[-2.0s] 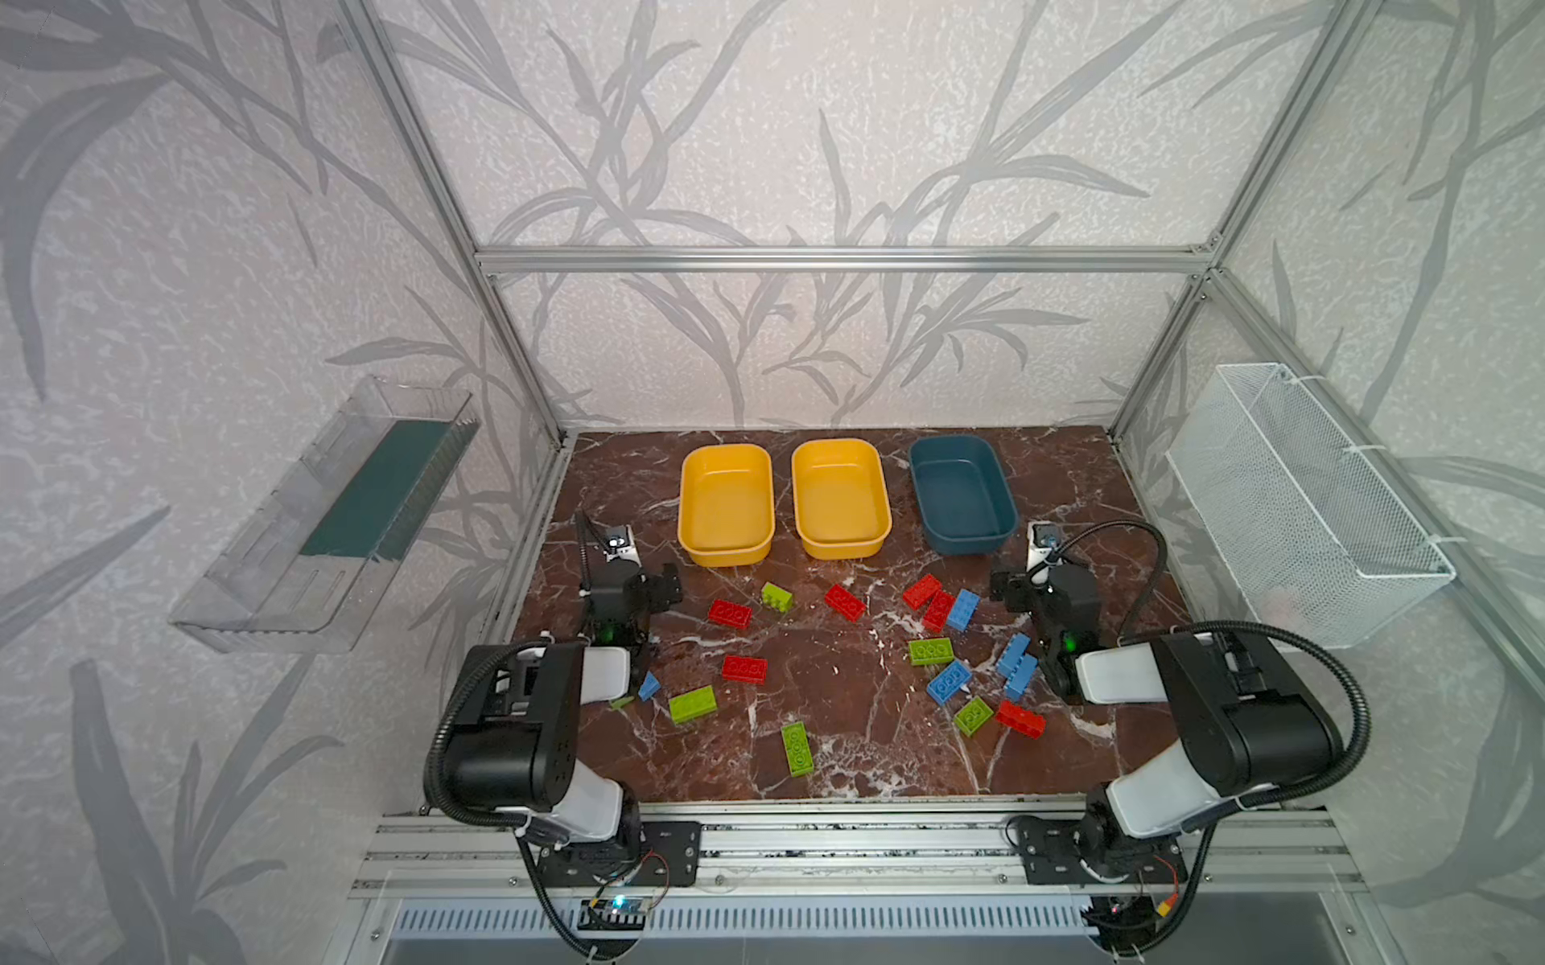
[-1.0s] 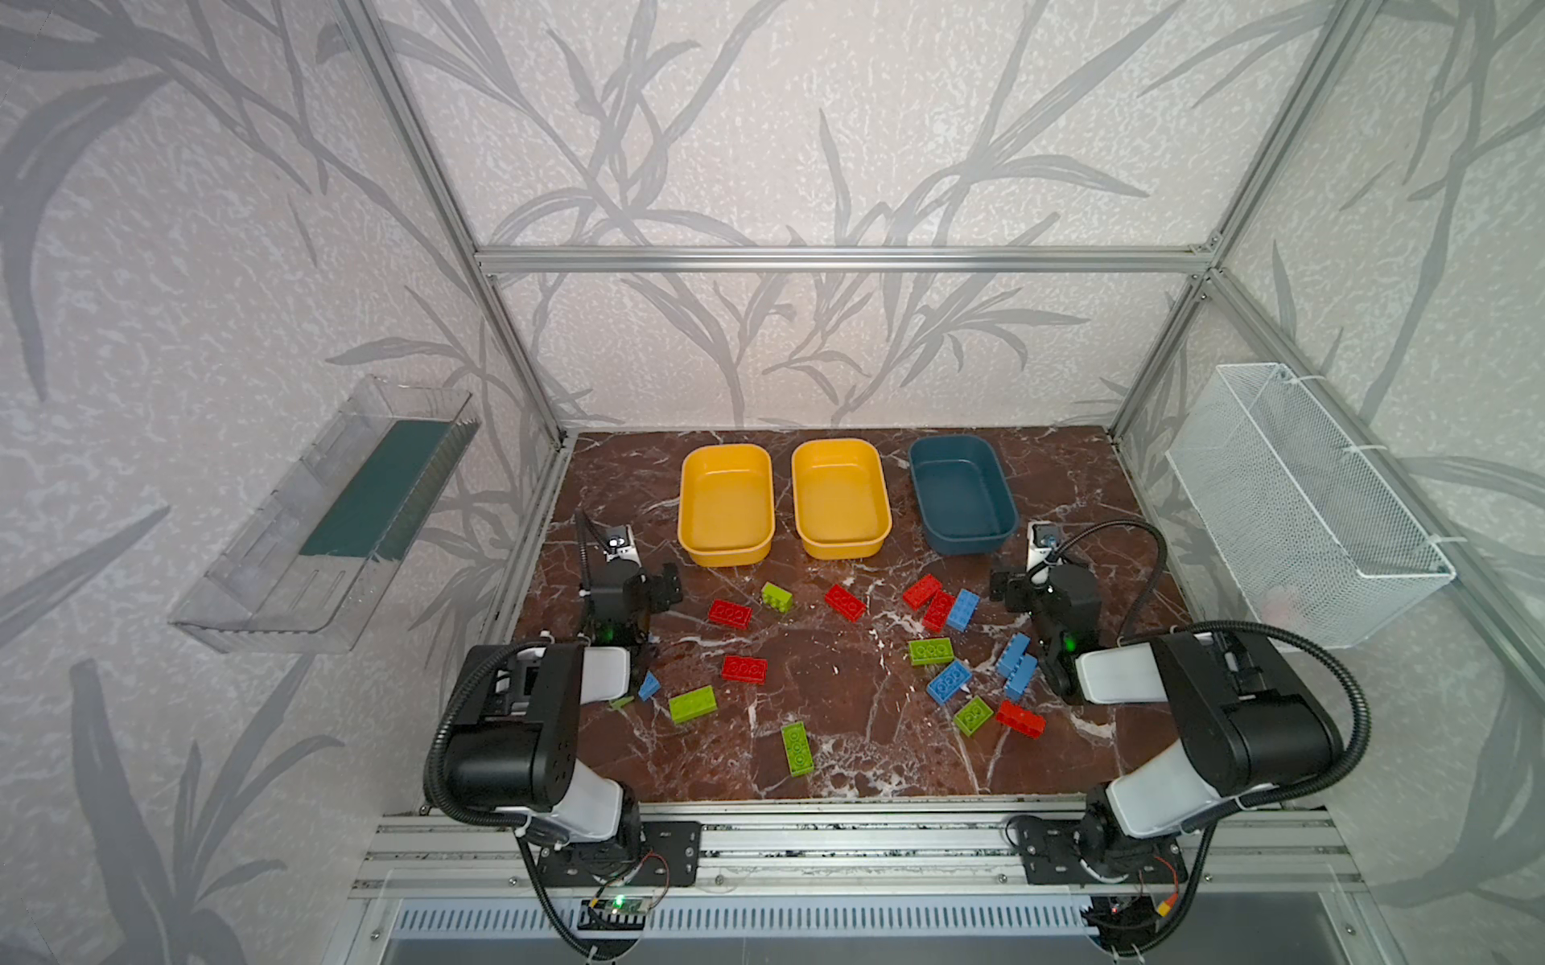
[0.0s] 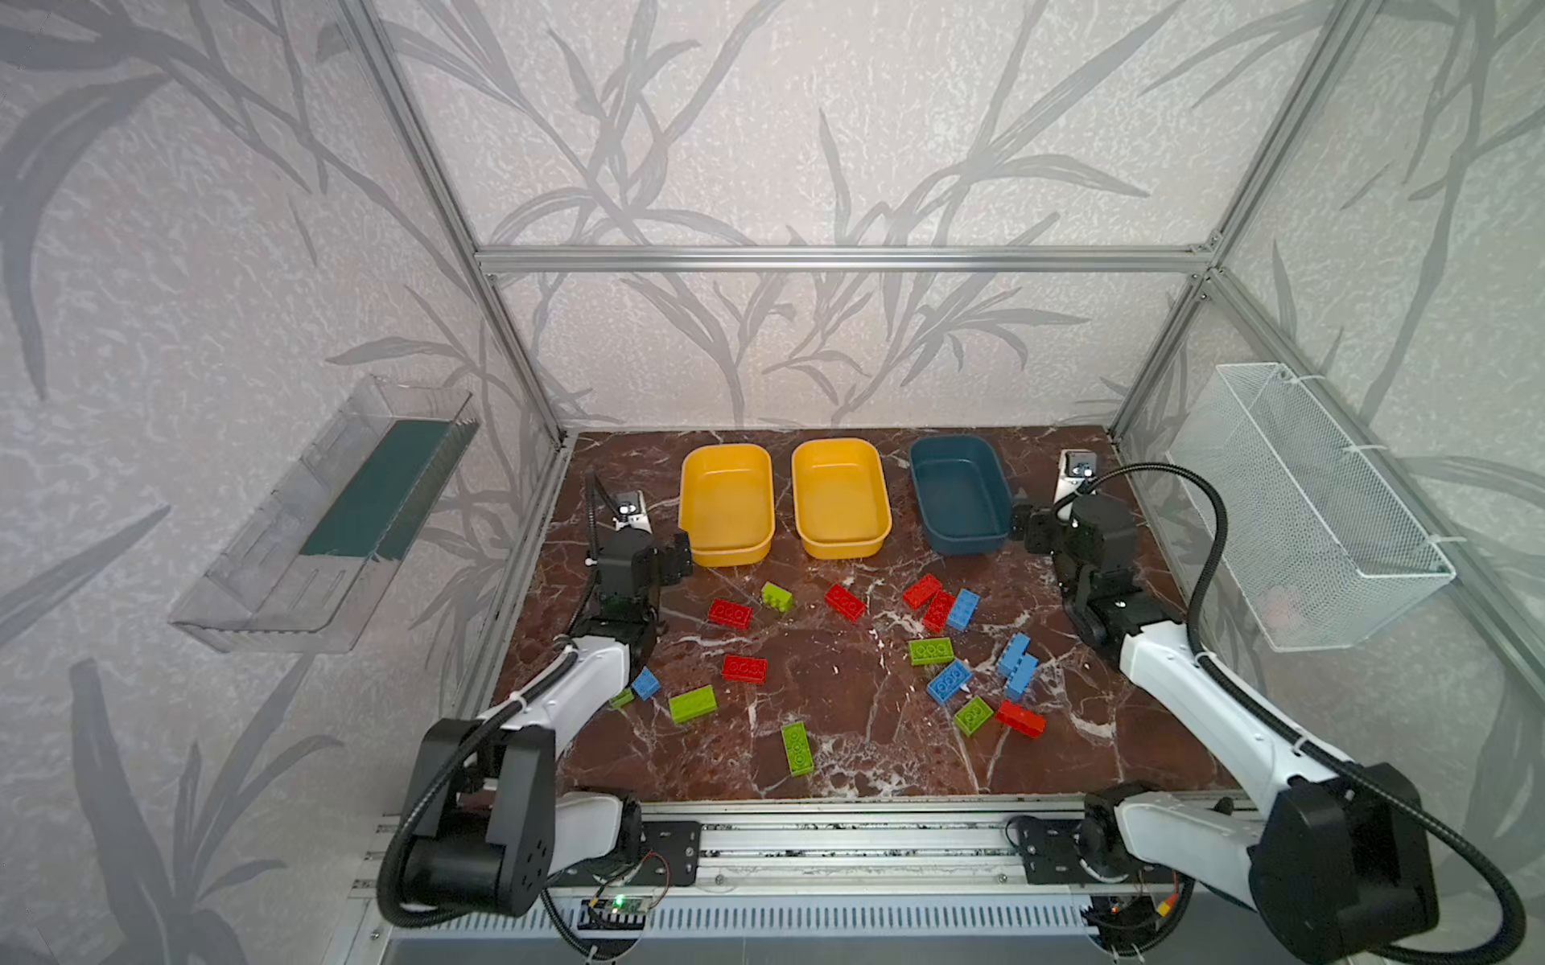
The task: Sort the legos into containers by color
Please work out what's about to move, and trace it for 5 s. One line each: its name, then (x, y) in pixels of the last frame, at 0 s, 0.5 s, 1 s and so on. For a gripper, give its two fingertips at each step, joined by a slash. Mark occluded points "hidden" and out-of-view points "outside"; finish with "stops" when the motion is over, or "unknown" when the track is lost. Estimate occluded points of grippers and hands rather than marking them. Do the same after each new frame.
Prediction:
red lego brick: (845, 603) (845, 603) (845, 603) (845, 603) (845, 603) (840, 578) (827, 514) hidden hidden (842, 499) (842, 499)
left gripper: (669, 560)/(688, 552) (741, 591)/(768, 584) (758, 647)/(787, 639) (751, 661)/(782, 652) (746, 670)/(778, 659) (752, 661)/(782, 653) (774, 638)/(801, 633) (789, 625)/(815, 620) (778, 619)/(802, 614) (738, 631)/(764, 624) (726, 632)/(751, 625)
right gripper: (1012, 521)/(1033, 528) (910, 591)/(937, 591) (847, 613)/(874, 606) (837, 614)/(864, 606) (837, 614)/(861, 604) (835, 589)/(857, 580) (824, 530)/(843, 522) (824, 503)/(849, 496) (822, 512)/(850, 505) (859, 567)/(890, 560) (882, 586)/(917, 581)

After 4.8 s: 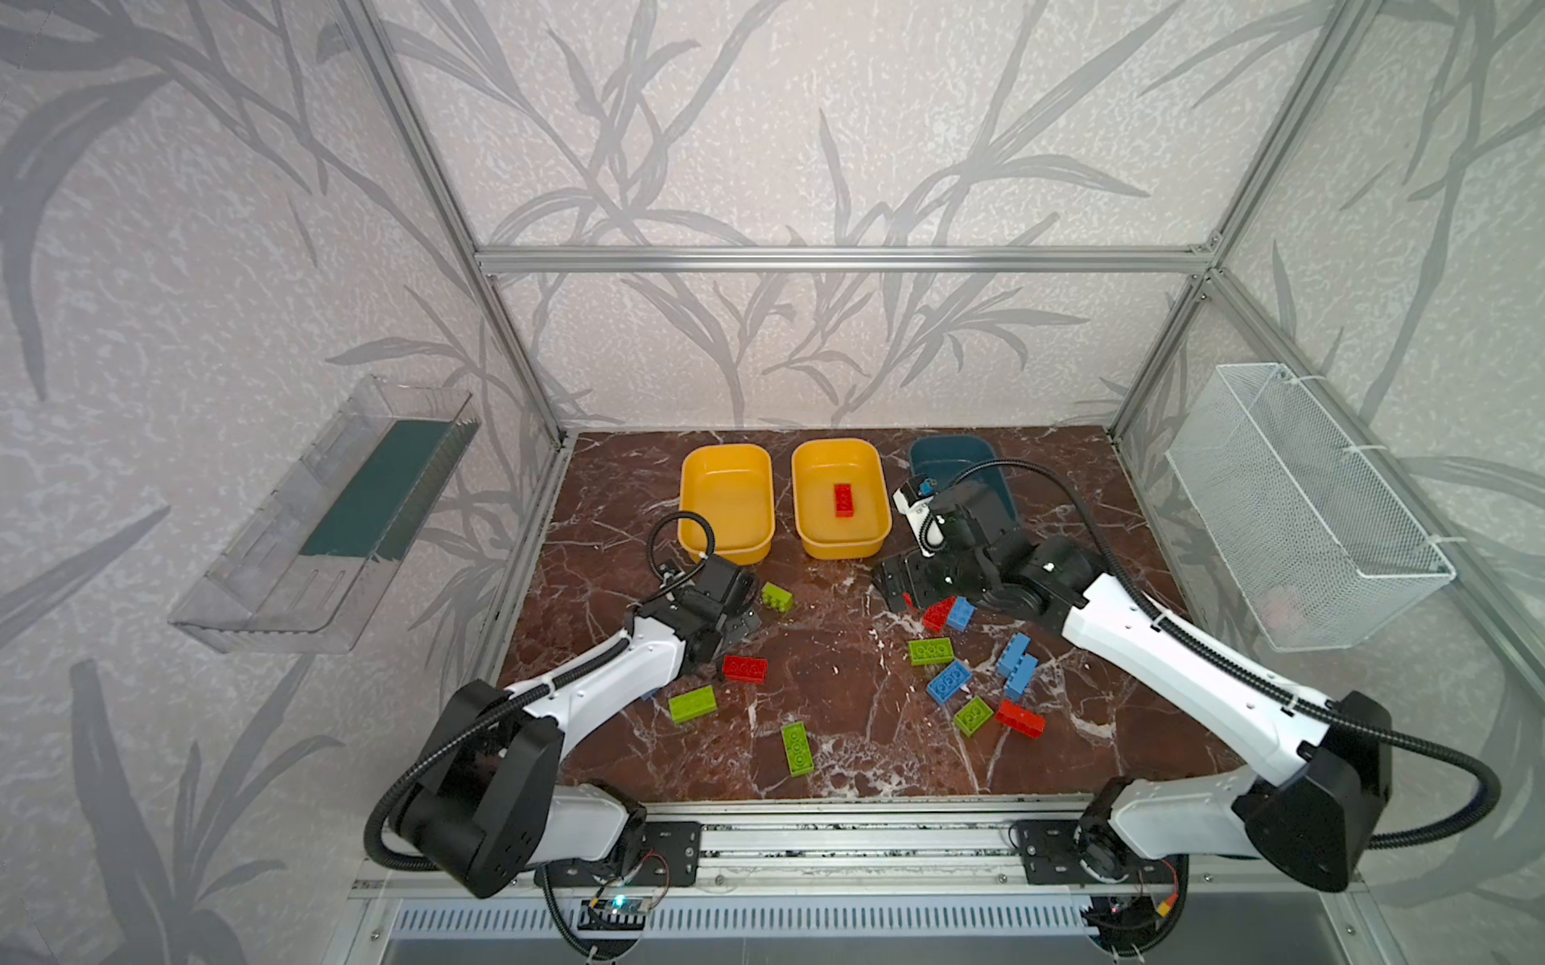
left gripper: (727, 634)/(751, 627) (724, 628)/(751, 620) (722, 622)/(746, 618) (725, 621)/(744, 614) (772, 558)/(790, 552) (819, 502)/(840, 497) (829, 491)/(855, 485) (813, 510)/(840, 504) (770, 624)/(798, 620) (756, 674)/(785, 669) (753, 680)/(777, 675)
right gripper: (879, 586)/(912, 581) (888, 586)/(924, 581) (898, 579)/(932, 574) (902, 581)/(937, 579) (922, 592)/(958, 592) (940, 600)/(976, 600) (949, 600)/(985, 601) (954, 604)/(991, 605) (931, 638)/(971, 636) (925, 657)/(968, 656) (928, 661)/(970, 661)

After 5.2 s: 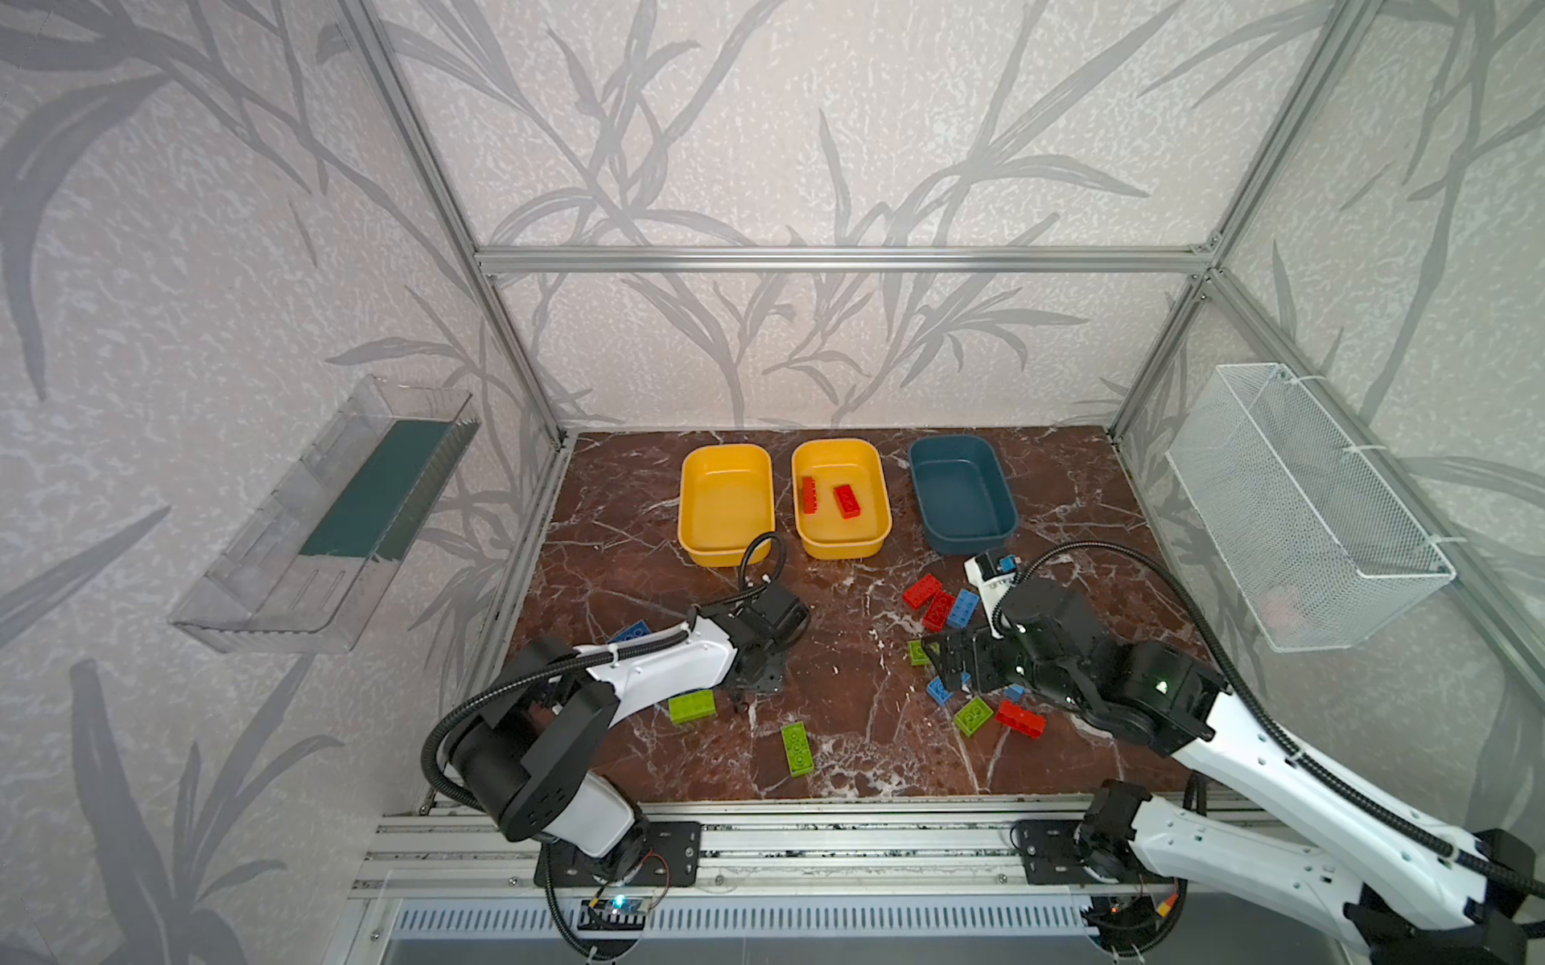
left gripper: (751, 680)/(772, 675) (782, 622)/(802, 620) (823, 507)/(842, 503) (830, 472)/(854, 468) (838, 482)/(864, 477) (808, 561)/(835, 558) (782, 616)/(809, 613) stops
right gripper: (929, 661)/(970, 661) (932, 656)/(973, 659) (957, 633)/(996, 633) (966, 623)/(1003, 626) (965, 626)/(1000, 629) (983, 664)/(1014, 669) (1000, 694)/(1029, 702) (1007, 705)/(1030, 717) (1005, 709)/(1025, 721) (1002, 707)/(1020, 719) (974, 668)/(992, 679)

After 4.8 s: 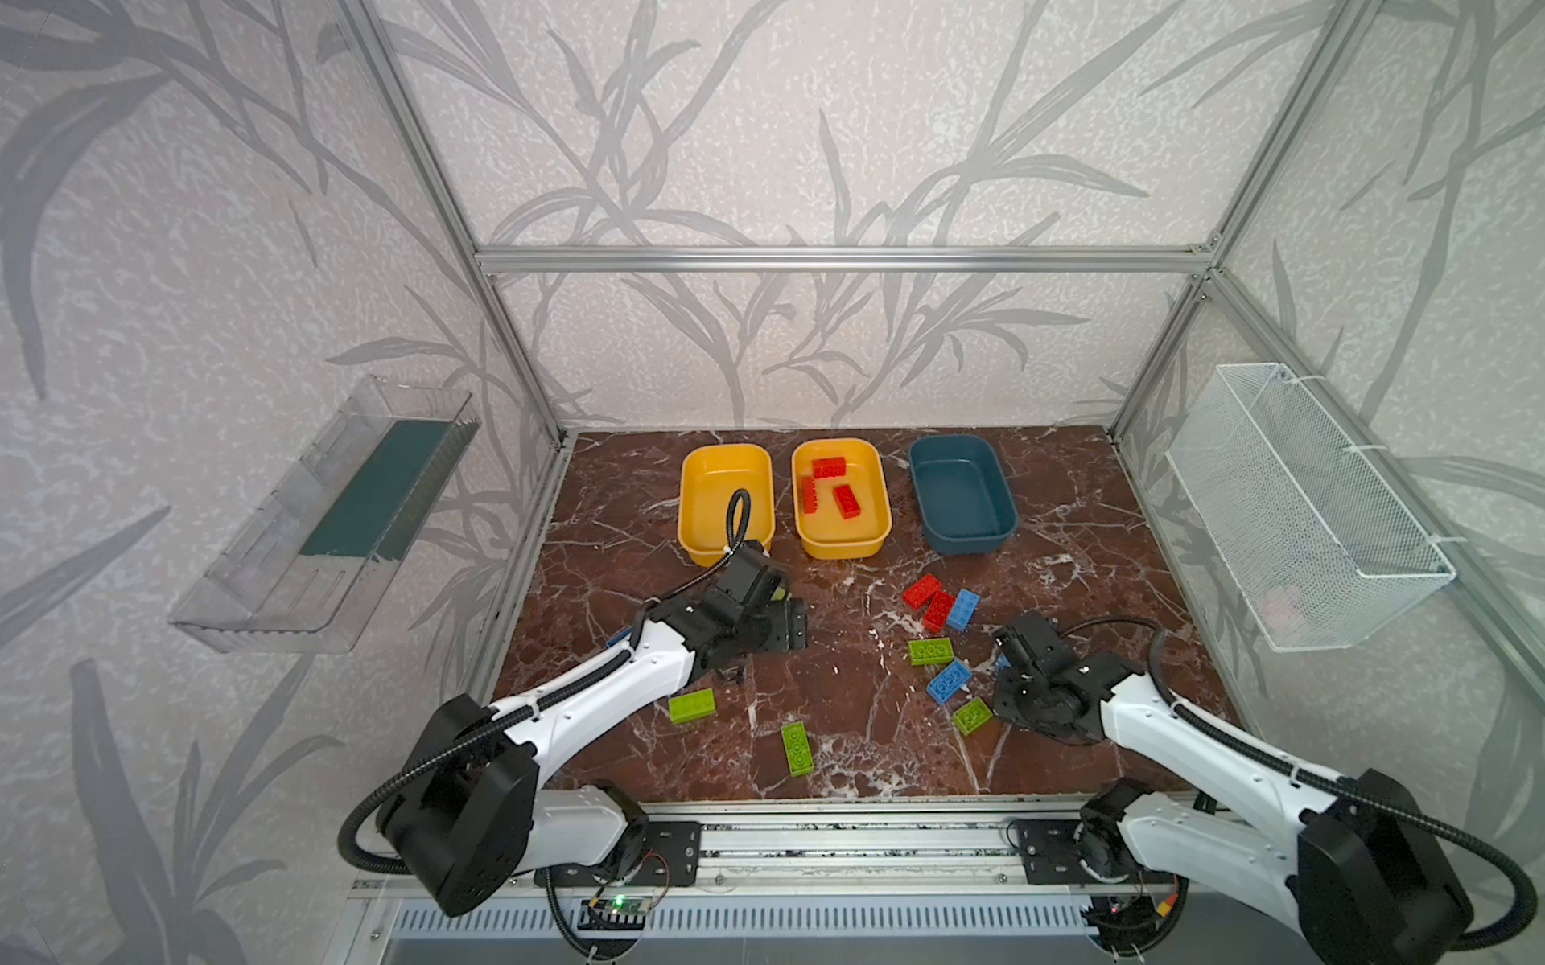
left gripper: (780, 625)/(806, 622) (776, 625)/(802, 622) (772, 623)/(799, 621) (778, 615)/(805, 612) (776, 609)/(806, 605) (800, 631)/(833, 631) (817, 648)/(851, 649) (814, 645)/(848, 645) (807, 647)/(841, 646) (794, 653)/(826, 651) (783, 647)/(811, 644)
right gripper: (997, 700)/(1014, 712) (940, 622)/(958, 630) (870, 547)/(890, 549) (819, 508)/(842, 506) (846, 529)/(872, 526) (879, 565)/(907, 561) (896, 588)/(925, 583) (893, 593)/(922, 586) (898, 589)/(921, 586) (886, 553)/(905, 553) (852, 509)/(871, 508)

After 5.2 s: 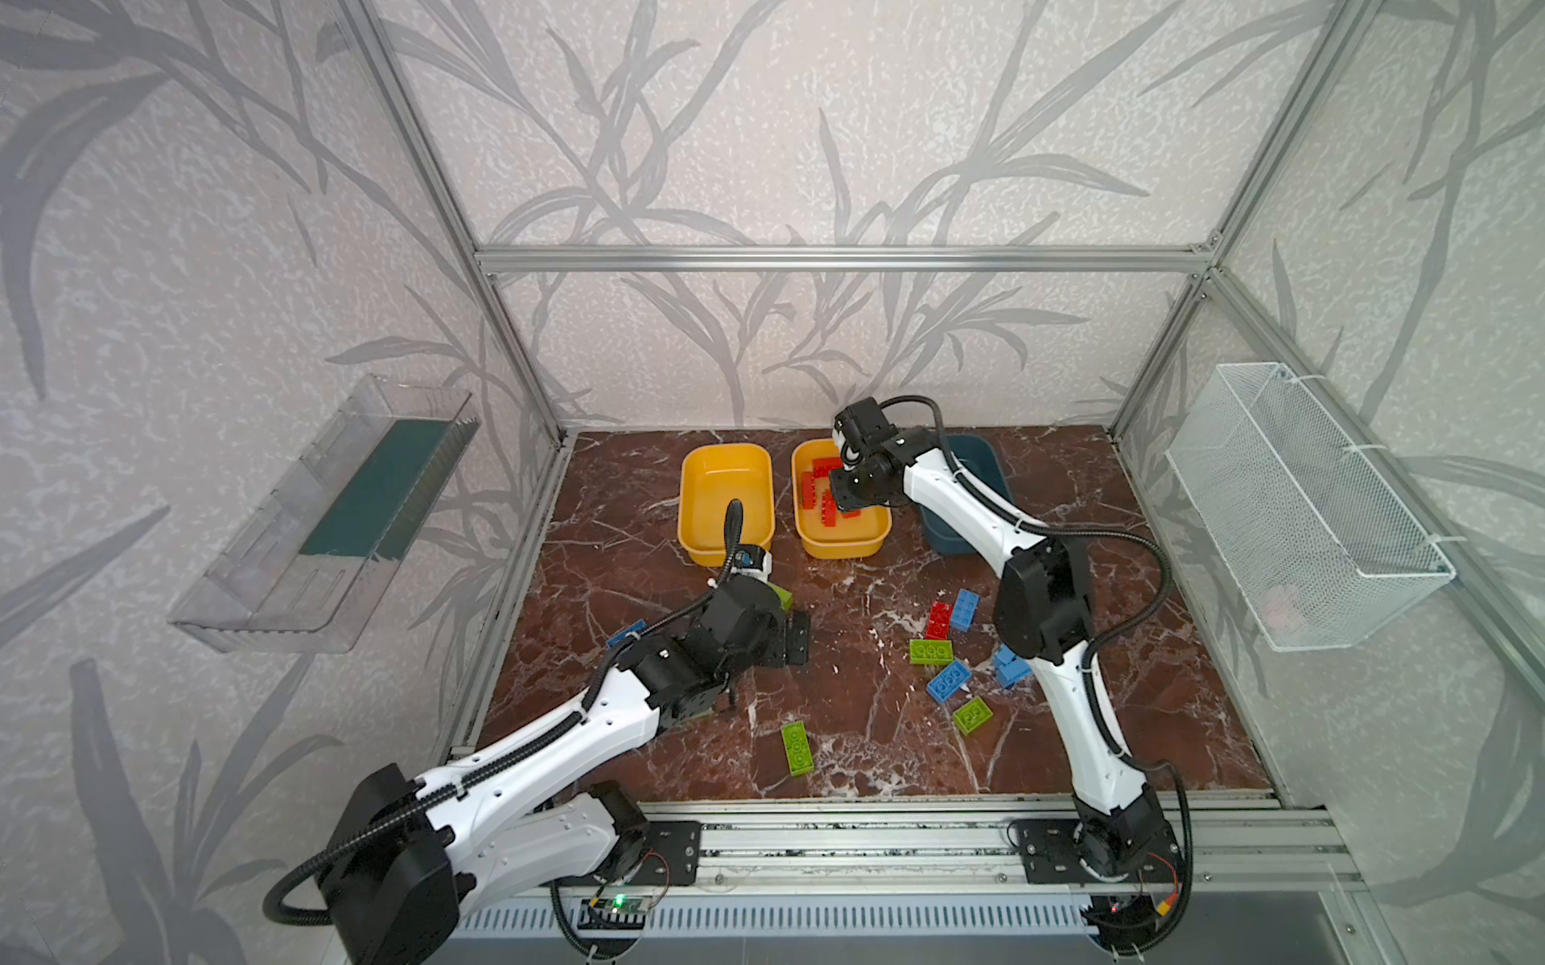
red lego brick: (939, 620) (939, 620) (939, 620) hidden hidden (932, 618) hidden hidden (847, 538) stops
left gripper: (780, 642)/(806, 637) (777, 632)/(804, 630) (775, 649)/(809, 647) (784, 671)/(819, 669) (784, 679)/(819, 676) (780, 674)/(812, 672) (780, 667)/(811, 667) (774, 643)/(800, 639) (774, 631)/(801, 626) (792, 643)/(825, 642) (812, 649)/(845, 648)
right gripper: (835, 495)/(855, 492) (821, 492)/(847, 490) (896, 567)/(925, 567) (911, 608)/(940, 610) (920, 625)/(946, 629) (917, 612)/(939, 619) (903, 581)/(923, 586) (852, 516)/(872, 517) (823, 494)/(850, 494) (880, 542)/(911, 542) (912, 573)/(943, 575)

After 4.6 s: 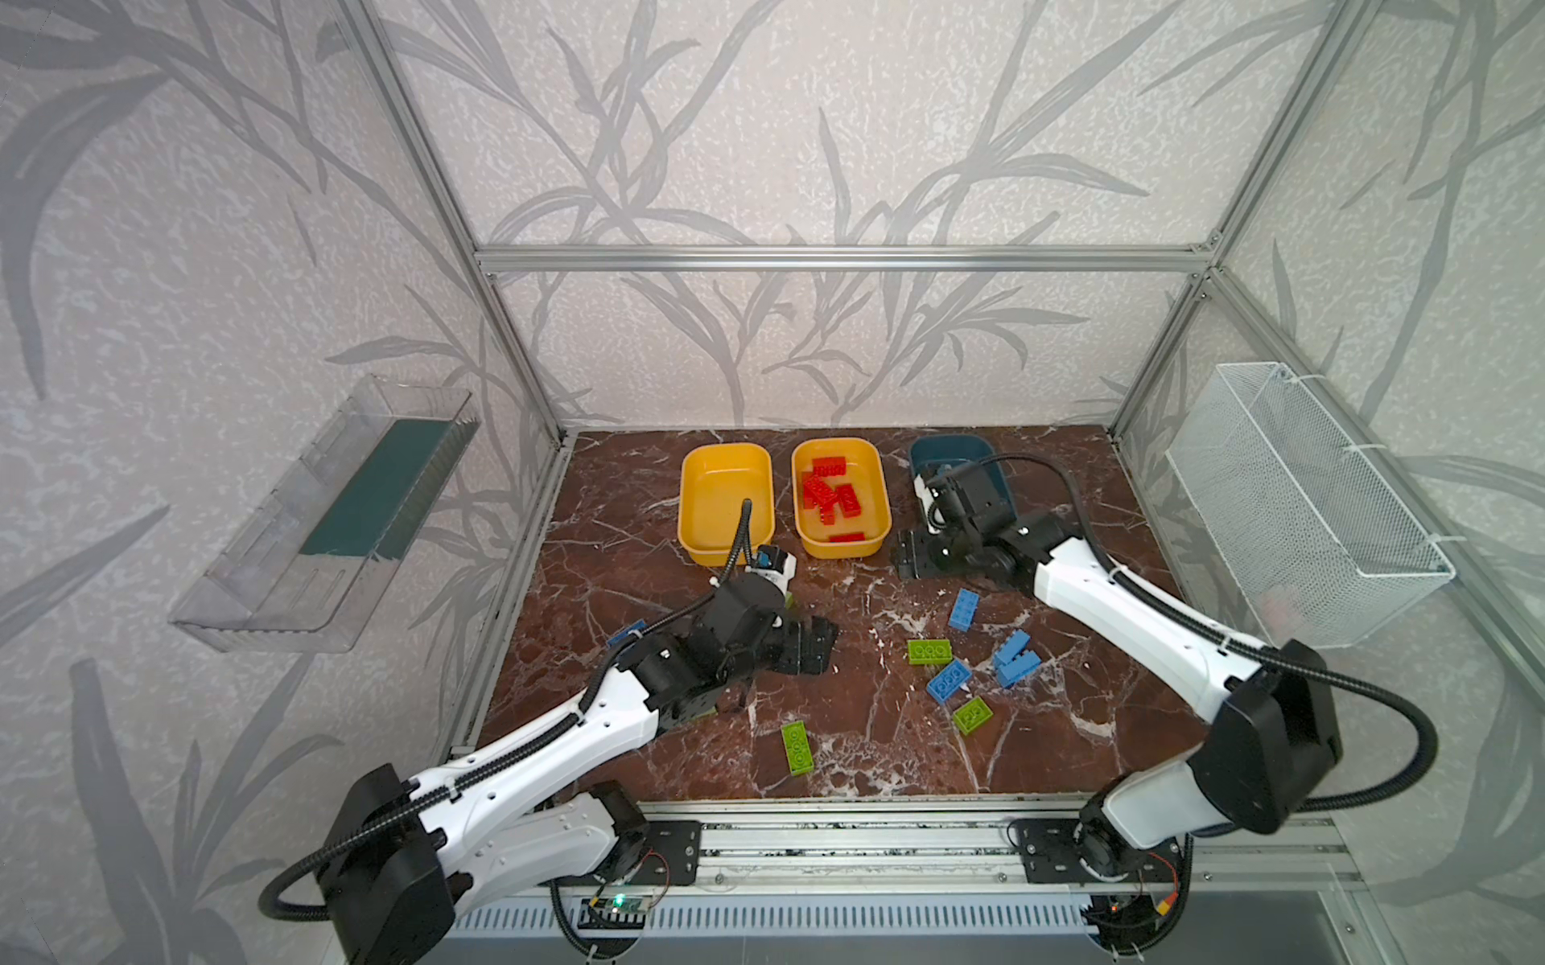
blue lego brick: (963, 610) hidden hidden hidden hidden hidden hidden hidden hidden (932, 478) (932, 478)
left gripper: (797, 647)/(830, 647) (816, 649)/(849, 648) (836, 652)/(868, 650) (844, 650)/(874, 648) (826, 632)/(853, 630) (819, 624)/(846, 621) (824, 607)/(851, 605) (824, 616)/(853, 615) (822, 632)/(854, 633) (816, 653)/(850, 655) (801, 665)/(835, 667)
right gripper: (896, 555)/(927, 555) (916, 578)/(946, 580) (937, 601)/(966, 605) (949, 612)/(977, 617) (949, 606)/(971, 613) (964, 586)/(984, 591) (958, 506)/(978, 509) (967, 516)/(988, 519) (980, 552)/(1004, 557) (988, 594)/(1015, 601) (992, 622)/(1016, 633)

